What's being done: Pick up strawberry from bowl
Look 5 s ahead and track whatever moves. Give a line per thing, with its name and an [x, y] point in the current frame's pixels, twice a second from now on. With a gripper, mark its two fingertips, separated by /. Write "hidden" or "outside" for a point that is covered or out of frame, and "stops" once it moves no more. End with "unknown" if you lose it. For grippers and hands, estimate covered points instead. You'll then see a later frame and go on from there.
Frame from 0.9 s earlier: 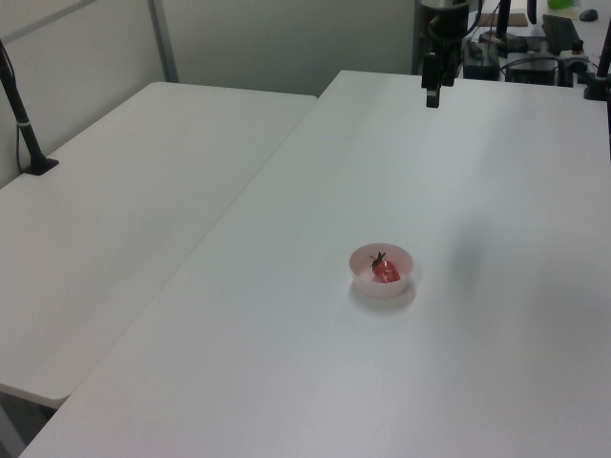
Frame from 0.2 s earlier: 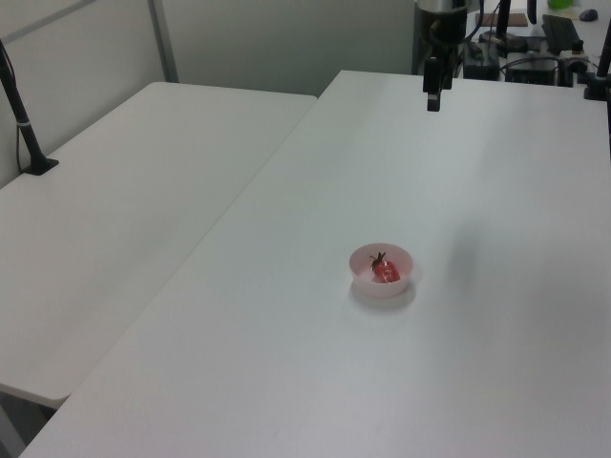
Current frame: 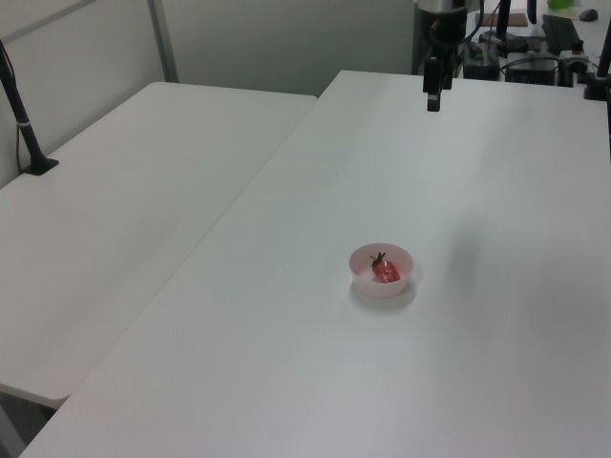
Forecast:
gripper: [445, 90]/[434, 110] [417, 145]/[410, 168] [388, 213]/[381, 238] [382, 241]/[375, 265] [385, 260]/[379, 284] [383, 268]/[377, 293] [380, 272]/[375, 291] [375, 268]/[371, 282] [378, 263]/[375, 284] [387, 257]/[388, 287] [387, 269]/[389, 283]

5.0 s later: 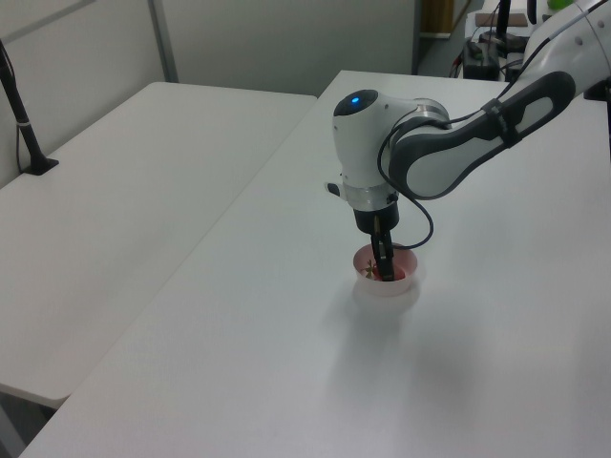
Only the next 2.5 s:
red strawberry: [387, 273] [384, 269] [382, 213] [425, 183] [441, 196] [442, 199]
gripper: [387, 269]/[389, 283] [385, 266]/[387, 280] [381, 210]/[381, 222] [425, 171]/[425, 181] [443, 196]/[445, 209] [438, 126]/[432, 150]

